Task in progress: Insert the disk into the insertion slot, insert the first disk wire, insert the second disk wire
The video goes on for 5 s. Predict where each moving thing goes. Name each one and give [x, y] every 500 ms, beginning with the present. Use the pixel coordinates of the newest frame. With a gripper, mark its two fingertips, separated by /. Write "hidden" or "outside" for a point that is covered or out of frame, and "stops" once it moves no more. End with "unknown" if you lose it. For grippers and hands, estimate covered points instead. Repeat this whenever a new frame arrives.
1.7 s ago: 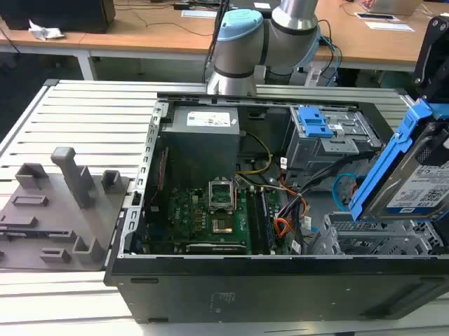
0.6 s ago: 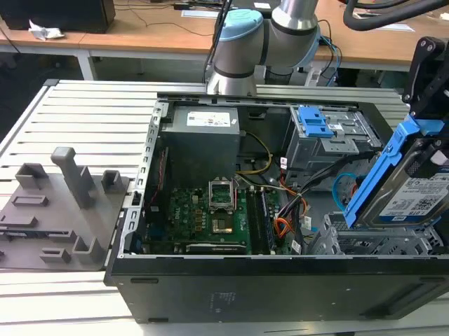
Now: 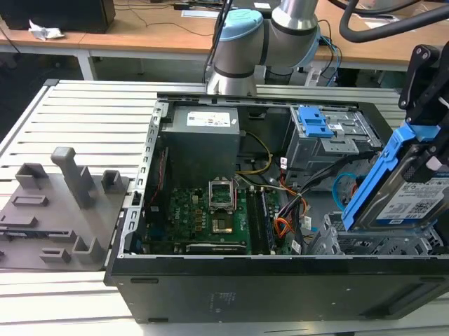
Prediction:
hard disk in blue caddy: [417, 183] [415, 186] [413, 188] [410, 190] [410, 190] [410, 190] [414, 186] [414, 185] [408, 184] [403, 183] [401, 184]
gripper: [397, 158]/[409, 177] [394, 161]/[406, 180] [392, 163]/[404, 182] [390, 166]/[402, 185] [388, 169]/[400, 188] [389, 168]/[400, 187] [395, 160]/[407, 179] [394, 160]/[406, 179] [386, 160]/[398, 179] [382, 160]/[394, 179] [380, 163]/[391, 182]

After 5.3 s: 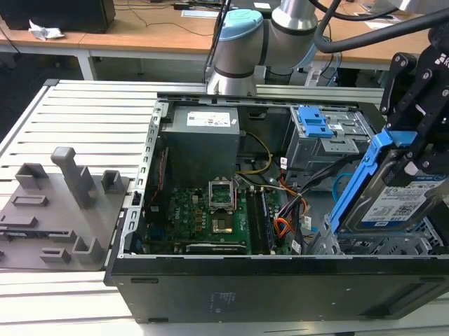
hard disk in blue caddy: [399, 185] [398, 180] [397, 177] [398, 178] [399, 179] [401, 179] [404, 178] [403, 180] [397, 186] [394, 190] [392, 193]
gripper: [378, 161]/[389, 180] [377, 156]/[387, 174] [376, 155]/[387, 173] [376, 156]/[386, 173] [379, 159]/[390, 176] [384, 156]/[395, 174] [386, 157]/[397, 174] [386, 158]/[398, 175] [381, 165]/[391, 182] [377, 169]/[388, 187] [376, 172]/[386, 189]

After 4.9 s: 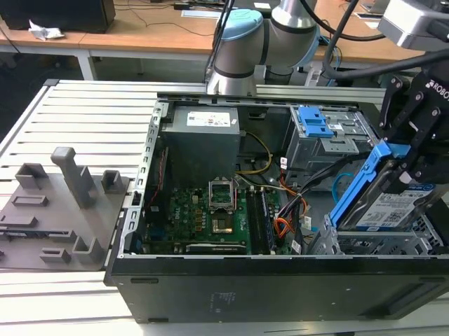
hard disk in blue caddy: [392, 192] [389, 196] [386, 199] [384, 201] [382, 203] [380, 206] [378, 208] [374, 213] [359, 234] [356, 238] [356, 238]
gripper: [376, 171]/[386, 188] [373, 175]/[383, 192] [371, 179]/[381, 196] [369, 182]/[378, 199] [367, 185]/[376, 202] [365, 188]/[374, 204] [363, 190]/[372, 207] [363, 190]/[372, 207] [362, 188]/[373, 209] [365, 195]/[369, 202] [367, 199]/[367, 199]

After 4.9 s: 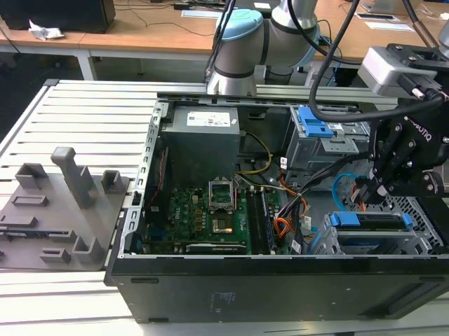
gripper: [367, 199]/[367, 199] [367, 199]/[367, 199] [371, 199]/[371, 199] [377, 200]/[378, 200] [374, 206]/[374, 207] [377, 208]/[377, 209] [377, 208]/[377, 209] [377, 208]/[377, 209] [378, 208]/[378, 209] [388, 208]/[388, 209] [393, 207]/[393, 207]

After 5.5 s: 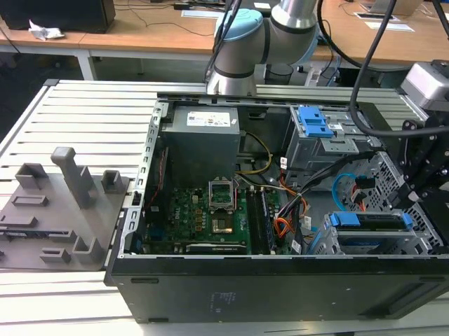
gripper: [396, 204]/[397, 204] [400, 200]/[400, 200] [404, 195]/[404, 195] [409, 188]/[410, 189] [410, 188]/[410, 189] [407, 184]/[413, 193] [406, 181]/[414, 194] [400, 174]/[409, 186] [394, 164]/[402, 175] stops

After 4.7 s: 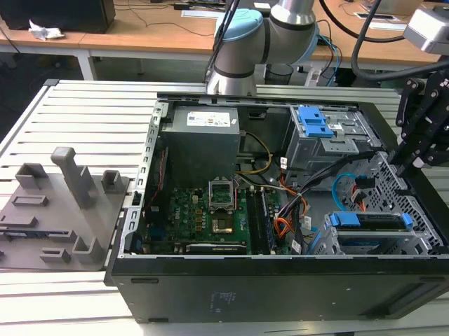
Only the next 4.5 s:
gripper: [393, 164]/[401, 175] [391, 167]/[399, 178] [384, 171]/[391, 183] [378, 170]/[385, 181] [371, 172]/[377, 182] [366, 172]/[372, 182] [364, 175]/[369, 185] [364, 176]/[369, 185] [365, 179]/[367, 182] [368, 179]/[370, 182]

